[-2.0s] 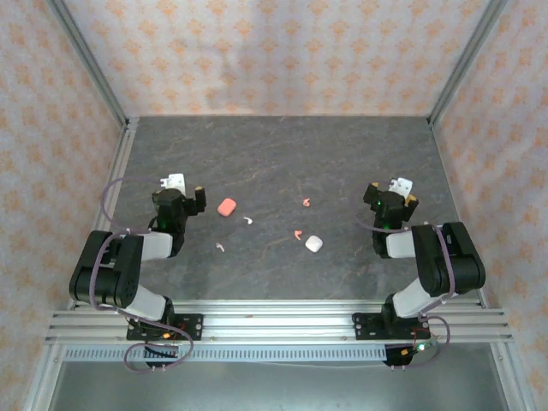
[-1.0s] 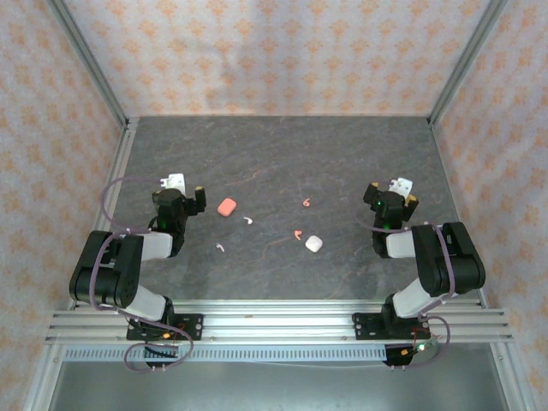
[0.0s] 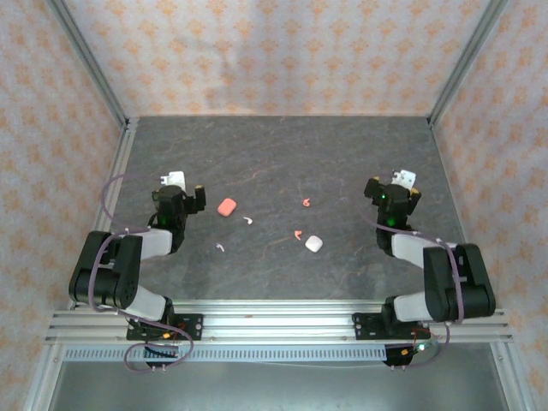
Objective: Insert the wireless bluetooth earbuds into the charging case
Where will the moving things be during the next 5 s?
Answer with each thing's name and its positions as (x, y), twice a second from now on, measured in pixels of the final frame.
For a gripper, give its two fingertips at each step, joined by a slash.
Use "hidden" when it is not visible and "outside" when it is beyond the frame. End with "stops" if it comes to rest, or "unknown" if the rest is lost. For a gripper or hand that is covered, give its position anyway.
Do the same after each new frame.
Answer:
white charging case: (314, 244) (314, 244) (314, 244) hidden hidden hidden (285, 217) (273, 209) (269, 211) (268, 207) (268, 204)
robot's left gripper: (166, 190)/(196, 187) (149, 177)/(181, 168) (195, 212)/(225, 209) (196, 219)/(225, 215) (199, 222)/(226, 217) (198, 220)/(224, 215) (209, 200)/(232, 199) (240, 201)/(256, 203) (257, 205)/(269, 206) (266, 208)/(269, 208) (265, 203)/(268, 203)
robot's right gripper: (379, 179)/(408, 189) (340, 188)/(368, 193) (302, 240)/(324, 230) (306, 256)/(323, 244) (307, 255)/(320, 245) (302, 246)/(311, 238) (282, 220)/(291, 212) (274, 214)/(280, 204) (268, 218)/(274, 207) (269, 218)/(275, 208) (268, 219)/(281, 200)

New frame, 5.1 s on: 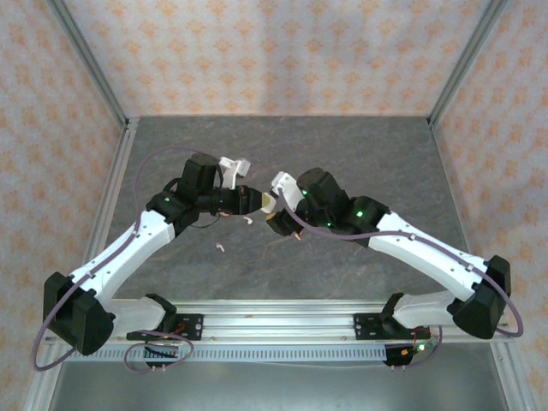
white charging case: (268, 203) (266, 187) (267, 172) (269, 168) (270, 165) (269, 163) (267, 162) (273, 164) stops
robot's left gripper: (264, 200)/(266, 200) (263, 185)/(265, 184) (262, 167)/(263, 166) (266, 167)/(268, 166) (266, 163)/(267, 162) (266, 162)/(267, 161) (263, 162)/(266, 160) (257, 167)/(266, 165) (251, 175)/(260, 184) (266, 174)/(272, 180) (272, 168)/(276, 173)
robot's right gripper: (270, 216)/(284, 198) (292, 167)/(309, 167) (284, 155)/(293, 162) (278, 153)/(280, 160) (277, 153)/(278, 160) (272, 158)/(273, 164) (270, 157)/(270, 159) (278, 160)/(279, 161) (286, 166)/(287, 165) (284, 163)/(285, 162) (280, 161)/(281, 161)

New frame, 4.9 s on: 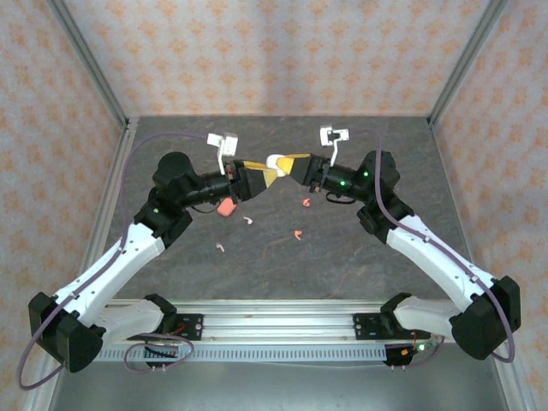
white charging case: (277, 165) (275, 166) (274, 168) (271, 175) (267, 182) (256, 195) (240, 205) (212, 222) (200, 224) stops
robot's left gripper: (272, 168)/(276, 173) (273, 168)/(276, 172) (276, 173)/(277, 175) (272, 179)/(274, 181) (268, 186)/(269, 189) (257, 199)/(259, 202) (240, 211)/(242, 214) (213, 227)/(216, 230) (203, 229)/(206, 232) stops
robot's right gripper: (281, 161)/(282, 160) (279, 163)/(280, 162) (278, 163)/(279, 163) (277, 171)/(279, 168) (276, 177)/(279, 174) (285, 179)/(292, 179) (281, 204)/(293, 207) (231, 228)/(241, 227) (216, 242)/(225, 239) (215, 247)/(225, 243) (215, 250)/(224, 246)

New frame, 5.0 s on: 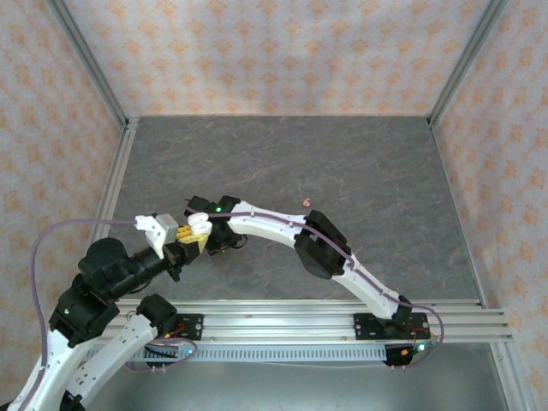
white charging case: (200, 225) (208, 225) (227, 214) (238, 206) (234, 206) (234, 206) (235, 207) (239, 205) (247, 196) (265, 189) (279, 183)
white earbud: (221, 248) (232, 248) (275, 246) (287, 248) (287, 247) (286, 248) (286, 248) (287, 248) hidden hidden hidden
robot's left gripper: (202, 231)/(205, 234) (209, 232)/(212, 235) (230, 218)/(232, 221) (239, 212)/(241, 215) (235, 212)/(238, 215) (235, 212)/(238, 215) (236, 212)/(238, 215) (239, 212)/(242, 215) (246, 201)/(249, 204) (264, 195)/(266, 198) (280, 188)/(282, 191)
robot's right gripper: (215, 250)/(224, 246) (221, 248)/(226, 245) (279, 244)/(283, 243) (282, 247)/(292, 245) (277, 243)/(286, 241) (279, 244)/(286, 242) (281, 246)/(286, 244) (287, 240)/(290, 240) (294, 201)/(296, 200) (308, 177)/(310, 177) (311, 169)/(314, 168)

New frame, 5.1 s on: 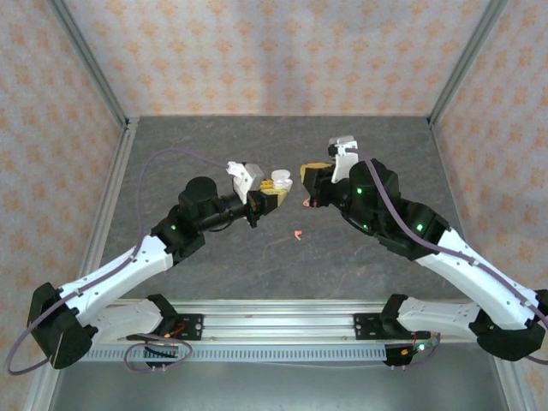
robot's right gripper: (305, 168)/(308, 167) (287, 172)/(289, 171) (286, 175)/(288, 174) (287, 173)/(289, 173) (288, 172)/(290, 171) (289, 177)/(291, 176) (289, 179)/(291, 178) (287, 184)/(290, 182) (276, 183)/(291, 180) (288, 177)/(307, 177) (307, 173)/(316, 175)

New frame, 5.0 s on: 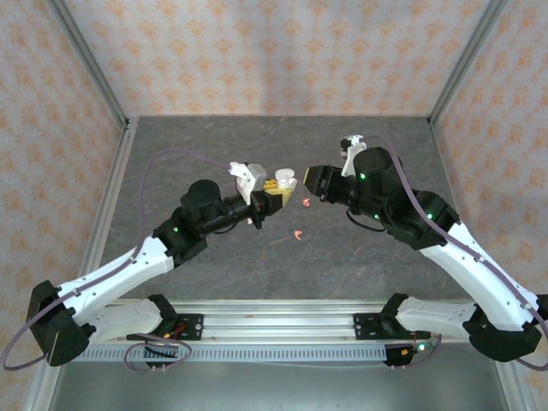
white charging case: (286, 181) (282, 180) (281, 179) (281, 179) (283, 181) (283, 182) (283, 182) (262, 194) (235, 209) (224, 216) (224, 217)
white earbud: (291, 182) (288, 181) (286, 180) (286, 180) (286, 182) (283, 181) (283, 181) (263, 195) (237, 210) (227, 217) (228, 218)
robot's left gripper: (286, 186)/(288, 189) (283, 186)/(285, 189) (281, 185)/(283, 188) (281, 185)/(283, 188) (283, 186)/(285, 189) (284, 187)/(287, 190) (284, 187)/(287, 190) (264, 199)/(267, 202) (234, 216)/(237, 219) (223, 223)/(226, 226) (224, 223)/(227, 226)
robot's right gripper: (307, 173)/(316, 175) (295, 177)/(300, 179) (293, 177)/(300, 179) (294, 178)/(302, 180) (291, 180)/(297, 182) (285, 183)/(291, 185) (288, 180)/(295, 181) (298, 176)/(306, 178) (270, 195)/(277, 198) (243, 210)/(250, 211) (237, 225)/(242, 226)

